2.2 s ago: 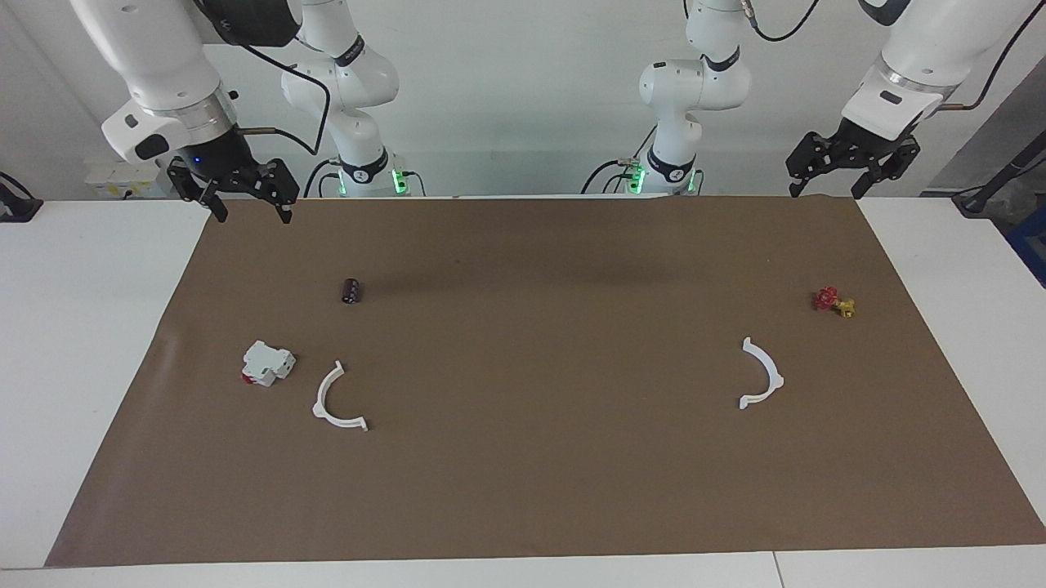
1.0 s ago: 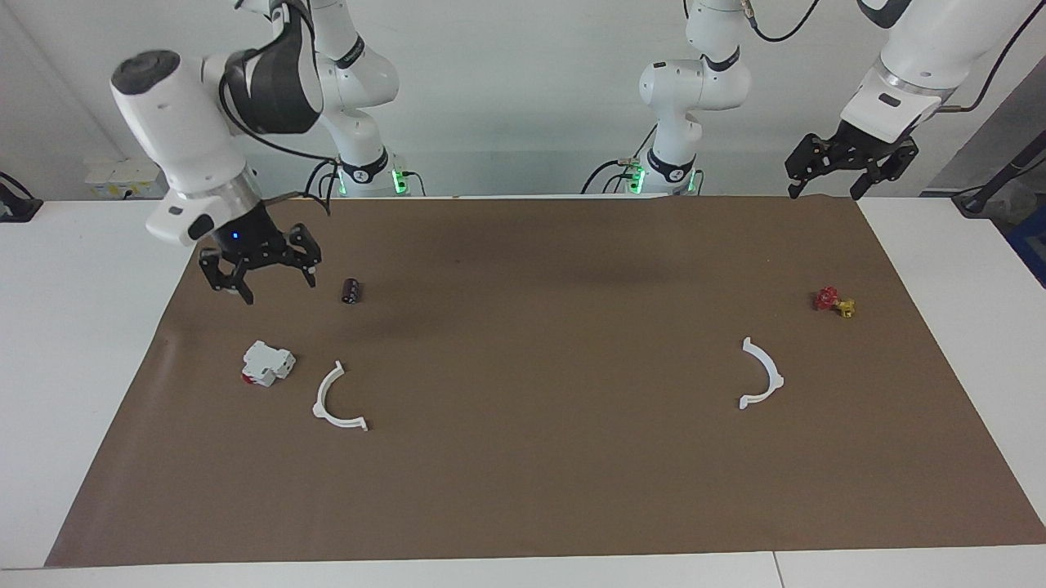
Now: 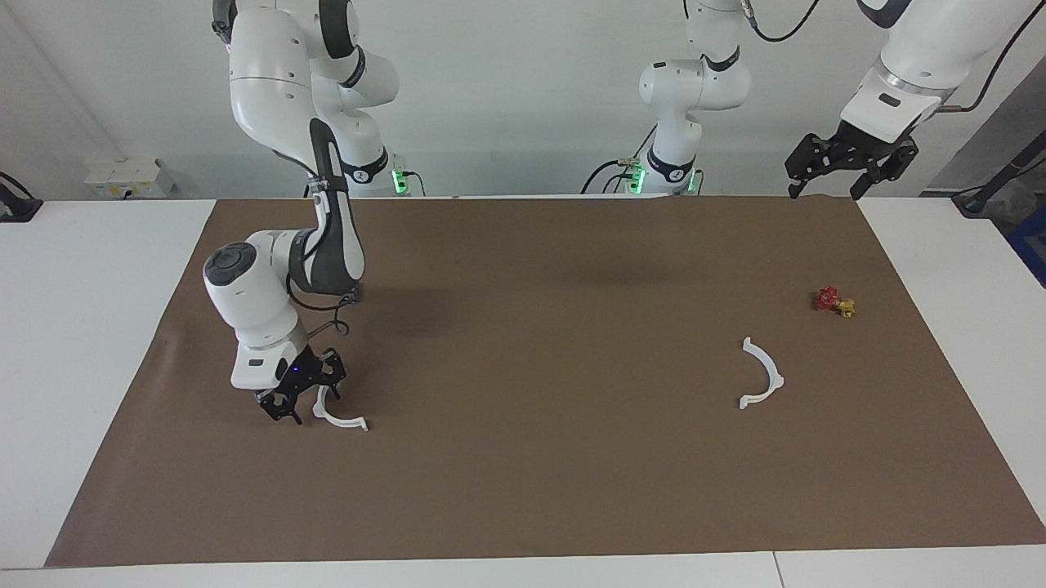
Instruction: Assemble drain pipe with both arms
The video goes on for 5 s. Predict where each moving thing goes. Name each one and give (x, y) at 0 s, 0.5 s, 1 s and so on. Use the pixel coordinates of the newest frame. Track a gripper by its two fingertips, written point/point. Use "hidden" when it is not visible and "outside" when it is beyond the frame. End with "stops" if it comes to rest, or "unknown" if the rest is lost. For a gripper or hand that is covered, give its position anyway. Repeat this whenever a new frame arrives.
white half-ring pipe clamp: (335, 399) (335, 399) (336, 397) (389, 385) (455, 369) (499, 354) (507, 350) stops
robot's right gripper: (298, 420)/(335, 396) (308, 423)/(340, 402) (319, 418)/(330, 411) (349, 412)/(359, 406) (441, 376)/(452, 374) (482, 356)/(492, 355) (489, 353)/(499, 352) (489, 356)/(498, 354) (489, 355)/(499, 354) (494, 353)/(504, 351) (492, 353)/(507, 350)

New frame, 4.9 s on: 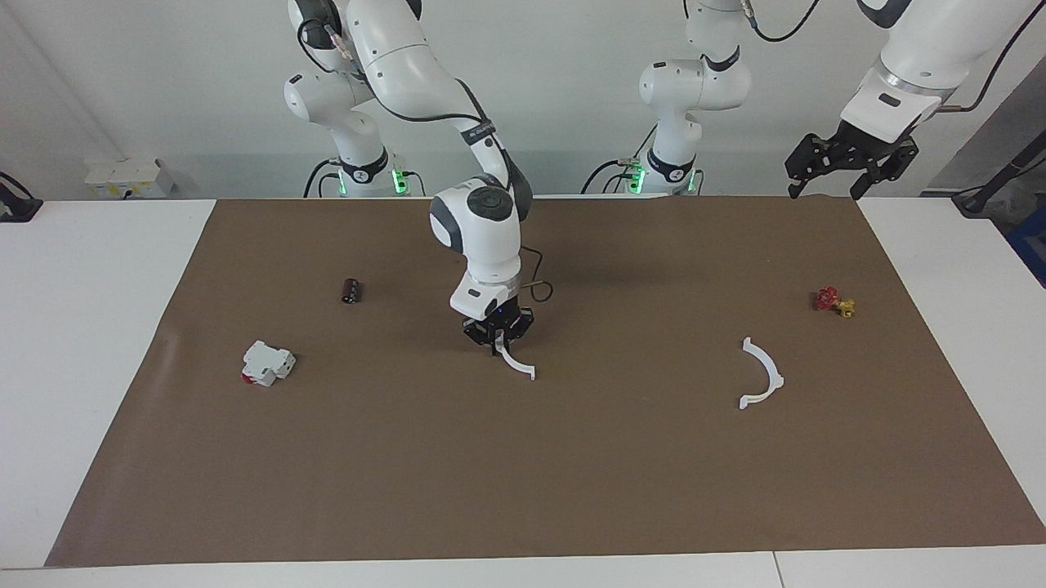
white half-ring pipe clamp: (763, 374) (763, 374) (763, 374) (763, 374) (763, 374) (763, 374) (763, 374) (763, 374) (763, 376) (762, 379) (726, 377)
robot's left gripper: (797, 193)/(855, 193) (797, 193)/(855, 193) (799, 196)/(856, 196) (797, 237)/(847, 237) (777, 299)/(821, 300) (772, 344)/(811, 344) (769, 375)/(803, 378) (768, 380)/(800, 383) (767, 381)/(797, 385) (775, 384)/(785, 385) (747, 384)/(758, 385)
robot's right gripper: (495, 353)/(505, 351) (480, 352)/(520, 345) (465, 352)/(510, 345) (371, 333)/(423, 335) (287, 275)/(342, 282) (208, 236)/(264, 242) (221, 221)/(276, 225) (229, 223)/(287, 227) stops

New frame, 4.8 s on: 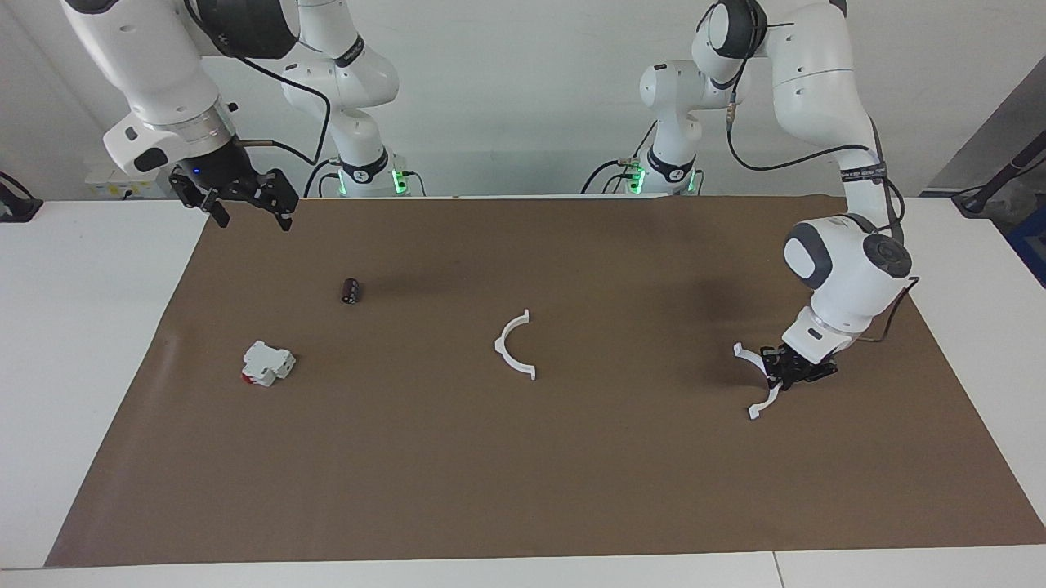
white half-ring pipe clamp: (762, 379) (689, 374) (628, 365) (584, 354) (565, 348) (555, 345) stops
robot's left gripper: (767, 384)/(777, 386) (710, 381)/(720, 382) (627, 368)/(638, 368) (585, 355)/(595, 355) (571, 350)/(581, 350) (565, 348)/(575, 349) (562, 346)/(571, 347) stops

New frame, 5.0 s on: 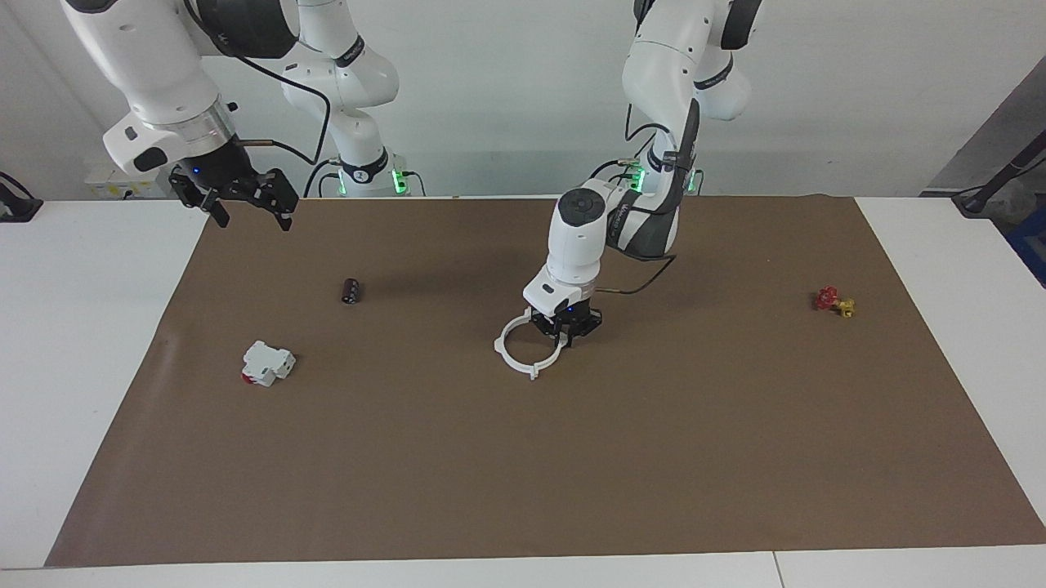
robot's left gripper: (558, 343)/(567, 344) (557, 344)/(567, 345) (557, 345)/(567, 345) (556, 347)/(566, 347) (552, 346)/(570, 347) (545, 344)/(579, 345) (567, 317)/(612, 316) (648, 301)/(697, 302) (742, 277)/(795, 279) (798, 238)/(855, 236) (809, 206)/(869, 207)

